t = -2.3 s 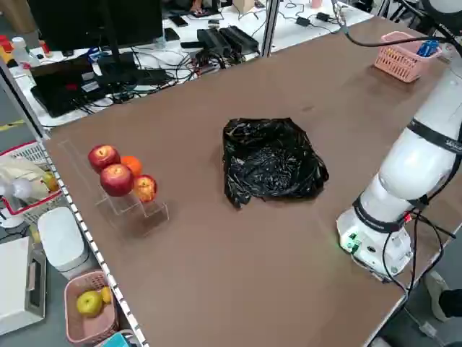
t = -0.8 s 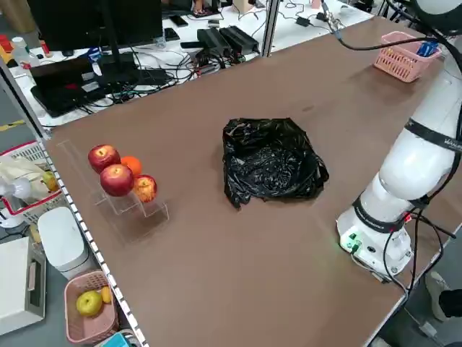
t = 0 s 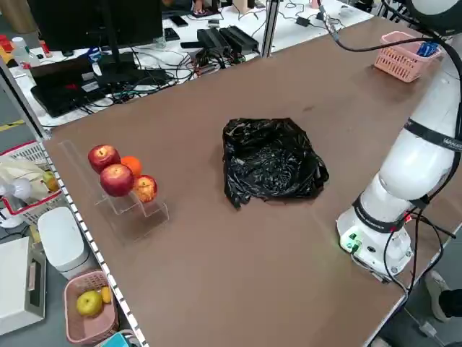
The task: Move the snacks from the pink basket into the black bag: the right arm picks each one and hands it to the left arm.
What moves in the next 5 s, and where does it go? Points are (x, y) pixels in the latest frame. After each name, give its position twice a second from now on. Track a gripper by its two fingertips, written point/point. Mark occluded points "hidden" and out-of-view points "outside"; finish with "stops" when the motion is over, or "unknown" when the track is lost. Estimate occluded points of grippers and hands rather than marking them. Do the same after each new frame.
left gripper: (251, 7)/(250, 1) (250, 10)/(250, 3) (250, 13)/(249, 5) stops

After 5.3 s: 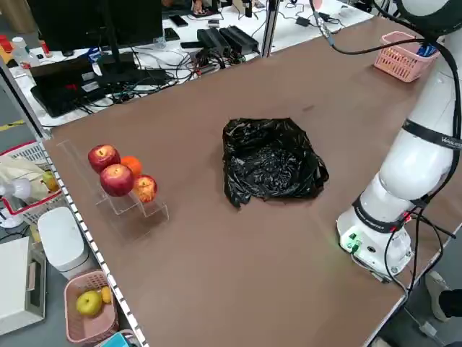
blue Oreo box: (425, 53) (425, 53) (425, 53) (425, 53) (426, 51) (427, 48) (429, 46) (427, 39) (426, 30) (419, 23) (405, 21)
left gripper: (249, 17)/(248, 8) (249, 17)/(248, 8) (249, 17)/(248, 8) (249, 17)/(248, 8) (249, 17)/(248, 8) (249, 17)/(248, 8) (248, 17)/(248, 8) (253, 17)/(252, 8) (258, 17)/(257, 8) (266, 17)/(264, 8) (277, 17)/(275, 8)
right gripper: (424, 43)/(437, 49) (425, 43)/(436, 48) (426, 43)/(435, 48) (426, 43)/(435, 48) (427, 42)/(435, 46) (428, 39)/(436, 44) (429, 37)/(437, 42) (427, 30)/(436, 34) (425, 22)/(434, 26) (418, 16)/(427, 20) (405, 13)/(413, 18)

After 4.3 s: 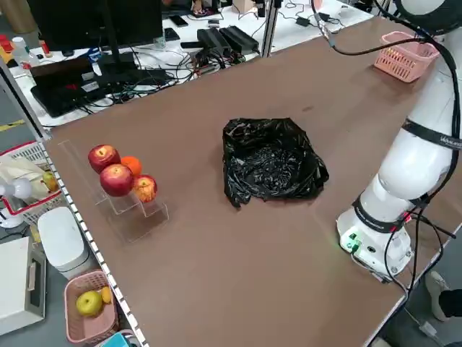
blue Oreo box: (424, 25) (411, 22) (397, 19) (384, 17) (374, 15) (365, 11) (359, 8) (357, 8) stops
left gripper: (261, 17)/(260, 8) (273, 17)/(271, 8) (284, 17)/(282, 8) (291, 16)/(289, 7) (299, 14)/(296, 5) (312, 11)/(310, 3) (325, 9)/(322, 1) (337, 8)/(333, 1) (349, 7)/(344, 0) (353, 8)/(349, 1) (355, 10)/(351, 3)
right gripper: (424, 17)/(432, 21) (411, 14)/(419, 19) (397, 11)/(405, 16) (386, 9)/(393, 14) (377, 6)/(384, 12) (370, 3)/(376, 8) (365, 1)/(371, 6) stops

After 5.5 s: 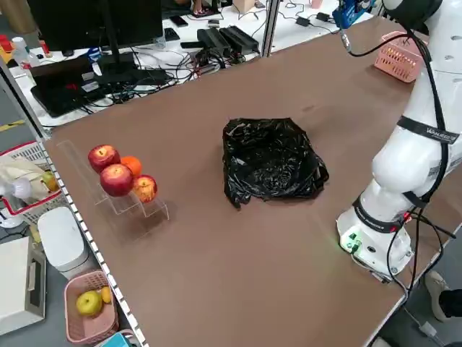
blue Oreo box: (354, 7) (338, 20) (321, 32) (304, 45) (288, 87) (271, 129) (268, 136) (265, 143) (262, 148) stops
left gripper: (358, 12)/(354, 5) (340, 25)/(337, 17) (322, 38)/(320, 30) (304, 51)/(302, 42) (286, 91)/(285, 82) (269, 132)/(267, 123) (263, 119)/(262, 109) (257, 106)/(256, 95) (254, 89)/(253, 77) (259, 53)/(258, 43) (265, 18)/(263, 10)
right gripper: (364, 0)/(369, 5) outside outside outside outside outside outside outside (407, 22)/(419, 27) (404, 30)/(415, 33) (401, 39)/(412, 39)

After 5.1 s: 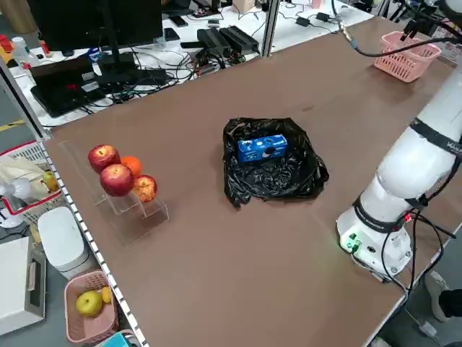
right gripper: (401, 40)/(411, 40) (399, 46)/(409, 44) (400, 46)/(409, 48) (401, 47)/(409, 51) (402, 48)/(410, 54) (403, 50)/(411, 55) (404, 52)/(412, 57) (404, 53)/(412, 58) stops

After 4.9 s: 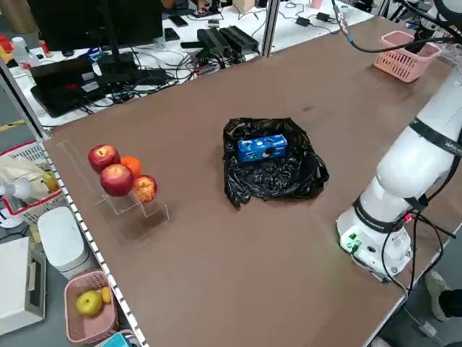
right gripper: (403, 56)/(411, 60) (404, 56)/(410, 60) (404, 56)/(410, 59) (405, 56)/(409, 59) (405, 56)/(408, 58) (404, 54)/(407, 56) (404, 52)/(406, 54) (406, 47)/(409, 49) (408, 43)/(411, 44) (410, 43)/(413, 44) (412, 43)/(415, 44)

